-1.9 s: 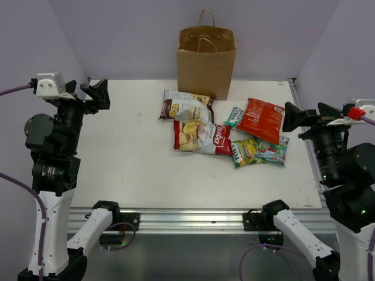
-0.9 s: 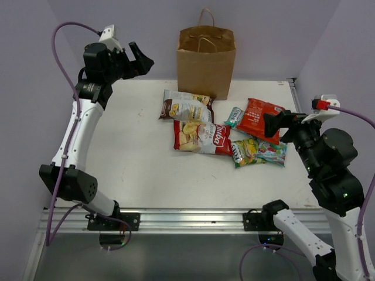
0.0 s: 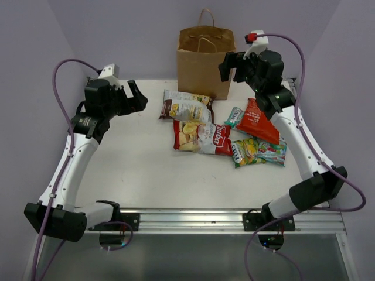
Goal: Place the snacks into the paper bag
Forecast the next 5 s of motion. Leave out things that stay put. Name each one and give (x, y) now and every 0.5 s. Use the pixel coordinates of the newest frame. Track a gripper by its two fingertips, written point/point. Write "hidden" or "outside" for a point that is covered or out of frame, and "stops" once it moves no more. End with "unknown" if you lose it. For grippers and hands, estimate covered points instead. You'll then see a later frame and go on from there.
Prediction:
brown paper bag: (206, 62) (206, 62) (206, 62) (202, 60) (189, 64) (152, 98) (150, 112) (147, 127) (145, 139) (145, 139) (142, 139)
robot's left gripper: (126, 104)/(147, 100) (119, 120)/(140, 115) (118, 128)/(139, 122) (118, 130)/(139, 124) (115, 129)/(136, 122) (84, 111)/(108, 101) (62, 117)/(87, 104) (66, 125)/(91, 112) (88, 132)/(111, 121) (107, 140)/(127, 132) (115, 139)/(121, 137)
robot's right gripper: (220, 66)/(241, 62) (210, 57)/(227, 51) (208, 49)/(218, 45) (208, 43)/(208, 43) (188, 28)/(188, 28) (148, 46)/(148, 45) (106, 97)/(106, 97) (125, 115)/(125, 115) (147, 102)/(147, 102) (153, 100)/(155, 99) (153, 102)/(163, 93)

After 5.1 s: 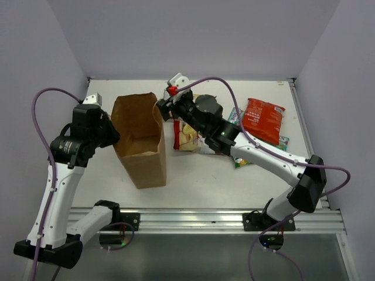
brown paper bag: (140, 139) (144, 136) (142, 131) (139, 133) (138, 136) stops
robot's left gripper: (117, 135)/(119, 134) (118, 120)/(119, 119) (118, 112)/(118, 112) (109, 116)/(120, 115) (104, 121)/(120, 119) (102, 130)/(121, 128) (95, 134)/(117, 132) (96, 135)/(117, 133) (98, 135)/(119, 133) stops
robot's right gripper: (155, 101)/(169, 88) (176, 107)/(198, 92) (177, 131)/(195, 114) (183, 140)/(200, 123) (184, 146)/(200, 129) (185, 147)/(200, 130) (181, 147)/(196, 129) (161, 127)/(174, 104) (127, 125)/(135, 99) (121, 126)/(129, 102) (117, 121)/(127, 98)

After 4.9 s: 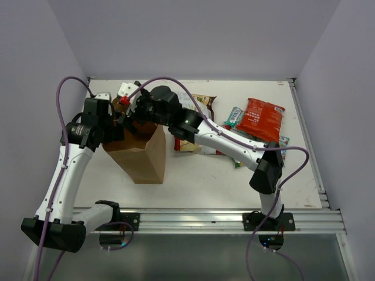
brown paper bag: (137, 138) (136, 139) (135, 138) (136, 138) (137, 139) (139, 140) (138, 139) (137, 139) (136, 137) (134, 129) (133, 126)
robot's left gripper: (99, 137)/(120, 135) (100, 138)/(121, 136) (100, 136)/(121, 134) (100, 136)/(121, 134) (103, 138)/(125, 136) (108, 139)/(129, 138) (96, 135)/(119, 131) (100, 136)/(113, 132) (107, 132)/(107, 131) (106, 117)/(106, 117) (104, 112)/(104, 112)
robot's right gripper: (118, 121)/(127, 98) (115, 117)/(125, 94) (113, 115)/(124, 92) (112, 115)/(123, 93) (111, 110)/(127, 89) (119, 97)/(138, 80) (136, 99)/(156, 81) (165, 120)/(185, 103) (188, 130)/(208, 115) (211, 126)/(234, 124) (206, 124)/(224, 124)

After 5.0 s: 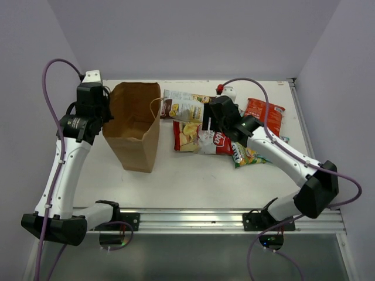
brown paper bag: (133, 126) (124, 119) (123, 119) (122, 119) (122, 119) (122, 119) (122, 119) (125, 119) (133, 117) (143, 119) (142, 120)
red and white cassava chips bag: (202, 138) (202, 138) (202, 140) (202, 139) (201, 138) (198, 136) (197, 135) (204, 122) (211, 81) (187, 59) (175, 102)
robot's left gripper: (103, 112)/(103, 112) (97, 106)/(97, 106) (99, 106)/(99, 106) (101, 106)/(101, 106) (102, 106)/(102, 106) (102, 106)/(102, 106) (104, 107)/(104, 107) (106, 106)/(106, 106) (111, 102)/(111, 102) (119, 98)/(119, 98) (122, 95)/(122, 95)
robot's right gripper: (205, 123)/(222, 123) (191, 131)/(202, 130) (191, 151)/(201, 149) (203, 124)/(222, 124) (215, 132)/(231, 138) (209, 136)/(223, 143) (209, 136)/(213, 137) (216, 122)/(216, 122) (227, 87)/(227, 87) (204, 65)/(204, 65) (183, 108)/(183, 108)

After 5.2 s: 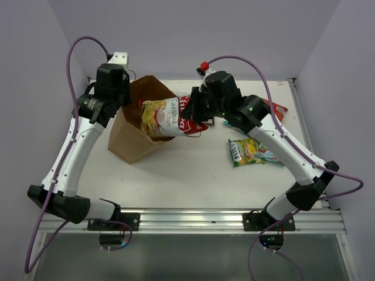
brown paper bag: (142, 120) (143, 122) (142, 128) (142, 129) (144, 128) (145, 129) (146, 130) (146, 132) (145, 134) stops
red and white cassava chips bag: (171, 117) (162, 124) (151, 135) (148, 135) (146, 136) (142, 140) (143, 138) (143, 139) (142, 140) stops
robot's left gripper: (125, 94)/(125, 94) (142, 101)/(142, 101) (136, 103)/(136, 103) (132, 105)/(132, 105) (138, 107)/(138, 107) (141, 108)/(141, 108) (142, 110)/(142, 110) (140, 112)/(140, 112) (139, 114)/(139, 114) stops
robot's right gripper: (182, 115)/(182, 115) (172, 121)/(172, 121) (160, 132)/(161, 132) (156, 129)/(157, 130) (156, 137)/(157, 137) (151, 141)/(157, 143) (154, 137)/(169, 139) (188, 116)/(207, 118) (218, 112)/(236, 118) (211, 108)/(226, 115) (201, 109)/(214, 116)

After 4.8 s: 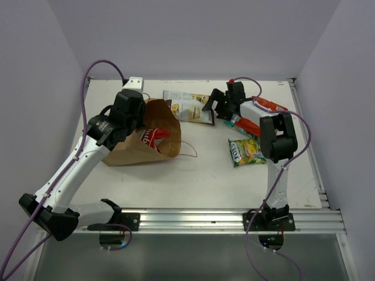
brown paper bag: (144, 135) (144, 135) (144, 135) (144, 135) (143, 134) (143, 132) (144, 131) (146, 131) (148, 132) (151, 130) (152, 129)
red and white cassava chips bag: (141, 141) (141, 141) (141, 141) (141, 141) (141, 140) (141, 138) (142, 138) (143, 139) (144, 139) (147, 138) (148, 138)
brown and white chips bag: (187, 108) (184, 107) (184, 103) (192, 96) (205, 93) (204, 103) (179, 125) (158, 130) (144, 132) hidden (139, 130)
robot's left gripper: (138, 116)/(138, 116) (138, 116)/(138, 116) (138, 116)/(138, 116) (138, 115)/(138, 115) (140, 116)/(140, 116) (145, 111)/(145, 111) (148, 111)/(148, 111) (153, 112)/(153, 112) (157, 114)/(157, 114) (154, 114)/(154, 114) (152, 112)/(152, 112)
robot's right gripper: (203, 109)/(217, 117) (195, 108)/(206, 114) (197, 111)/(197, 111) (204, 99)/(205, 99) (227, 94)/(227, 94) (220, 113)/(220, 113) (193, 127)/(194, 127) (166, 135)/(166, 135) (147, 137)/(147, 137) (142, 141)/(152, 140) (162, 137)/(180, 132)

